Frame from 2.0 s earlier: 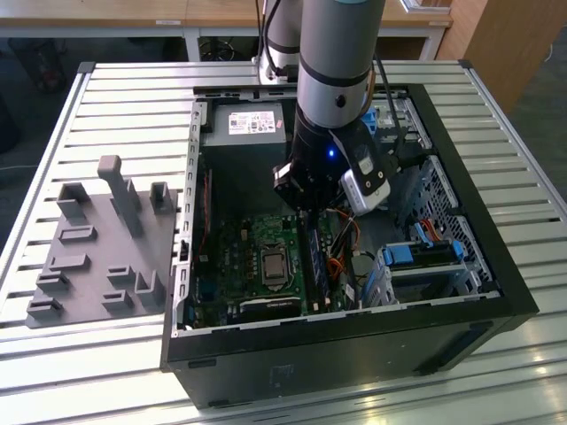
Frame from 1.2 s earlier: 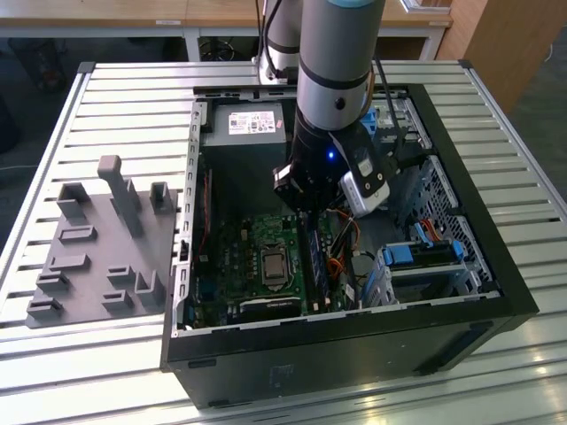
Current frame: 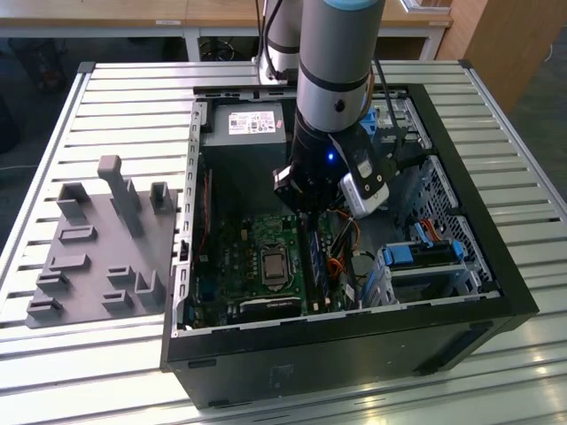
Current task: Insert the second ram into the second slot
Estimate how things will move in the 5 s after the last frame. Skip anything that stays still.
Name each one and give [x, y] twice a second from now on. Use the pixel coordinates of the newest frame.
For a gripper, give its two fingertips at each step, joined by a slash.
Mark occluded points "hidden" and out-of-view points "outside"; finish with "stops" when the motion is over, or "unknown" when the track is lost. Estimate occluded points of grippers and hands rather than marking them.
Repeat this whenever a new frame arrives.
gripper: [308, 248]/[306, 248] [308, 249]/[305, 249] [307, 249]/[305, 249] [307, 250]/[305, 250] [307, 252]/[305, 252] [307, 252]/[305, 252] [307, 254]/[305, 254] [307, 257]/[305, 257] stops

